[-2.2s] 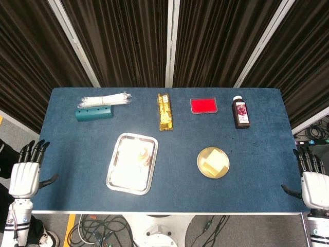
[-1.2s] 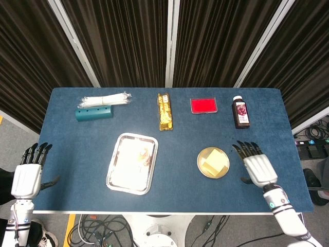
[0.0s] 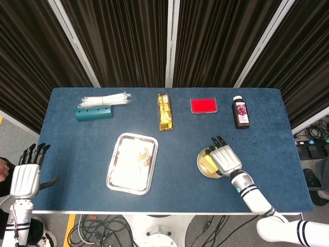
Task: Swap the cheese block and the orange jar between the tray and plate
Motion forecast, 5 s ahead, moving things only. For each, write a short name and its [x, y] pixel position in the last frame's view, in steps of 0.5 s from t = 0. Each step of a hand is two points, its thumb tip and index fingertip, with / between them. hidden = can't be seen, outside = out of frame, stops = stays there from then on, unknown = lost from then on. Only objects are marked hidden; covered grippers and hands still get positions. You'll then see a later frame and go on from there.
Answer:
yellow cheese block: [213, 162] [190, 146] [178, 143] stops
round orange jar: [141, 155] [141, 155] [141, 155] [141, 155] [141, 155] [141, 155] [141, 155] [146, 157] [165, 166] [180, 176] [180, 175]
left robot hand: [59, 177]/[50, 145] [58, 177]/[49, 146] [55, 177]/[46, 146] [61, 178]/[53, 145] [94, 177]/[94, 145] [127, 175]/[133, 144] [137, 168]/[145, 140] [143, 169]/[153, 145] [160, 177]/[174, 156] [172, 187]/[190, 164] [163, 179]/[180, 149]
right robot hand: [217, 172]/[207, 151] [196, 155]/[184, 137] [183, 153]/[169, 134] [194, 151]/[178, 124] [237, 154]/[234, 116] [265, 161]/[270, 123] [271, 162]/[278, 123] [275, 161]/[285, 122] [281, 159]/[295, 121] [287, 158]/[302, 121] [288, 157]/[304, 120]
human hand: [2, 180]/[6, 176] [1, 184]/[3, 180] [5, 169]/[11, 165] [5, 175]/[10, 171] [1, 178]/[5, 174] [5, 163]/[9, 157] [8, 164]/[10, 157] [2, 182]/[5, 176] [4, 160]/[9, 153] [4, 153]/[9, 147] outside

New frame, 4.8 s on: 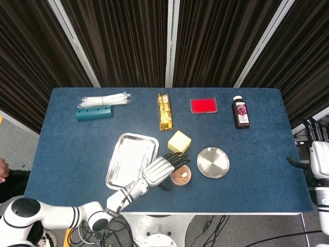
yellow cheese block: [179, 143] [179, 143] [179, 143] [179, 143] [179, 143] [166, 144] [134, 146] [135, 151] stops
left robot hand: [171, 189]/[190, 161] [158, 167]/[176, 137] [164, 157]/[184, 131] [173, 155]/[195, 135] [176, 153]/[192, 138] [165, 153]/[178, 137] [135, 155]/[145, 137] [130, 161]/[145, 134] [111, 157]/[124, 125] [75, 171]/[76, 136] [63, 182]/[58, 146]
right robot hand: [287, 157]/[302, 120] [289, 157]/[305, 120] [289, 157]/[306, 121] [290, 159]/[306, 121] [289, 159]/[305, 122] [286, 159]/[302, 121] [280, 158]/[295, 121] [275, 158]/[287, 121] [265, 158]/[272, 121] [222, 176]/[212, 141] [196, 184]/[179, 156]
human hand: [4, 181]/[7, 175] outside [7, 141]/[12, 135] [4, 179]/[9, 172] [2, 181]/[8, 177] [7, 157]/[12, 152] [7, 164]/[12, 158] [2, 184]/[7, 180] [8, 138]/[11, 134] [6, 165]/[11, 160] [3, 176]/[7, 171]

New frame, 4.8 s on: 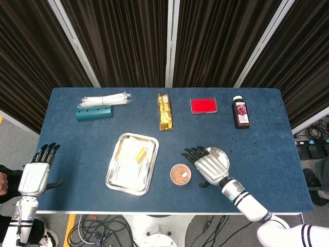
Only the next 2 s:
round orange jar: [180, 175] [182, 174] [193, 170] [214, 162] [215, 162]
left robot hand: [63, 181]/[60, 145] [62, 183]/[57, 147] [61, 184]/[54, 149] stops
right robot hand: [199, 185]/[181, 154] [192, 184]/[177, 159] [196, 180]/[185, 158] [216, 174]/[207, 149] [218, 177]/[208, 147]
human hand: [3, 193]/[7, 188] [2, 157]/[6, 151] [3, 149]/[9, 143] [5, 185]/[12, 179] [3, 189]/[7, 183]

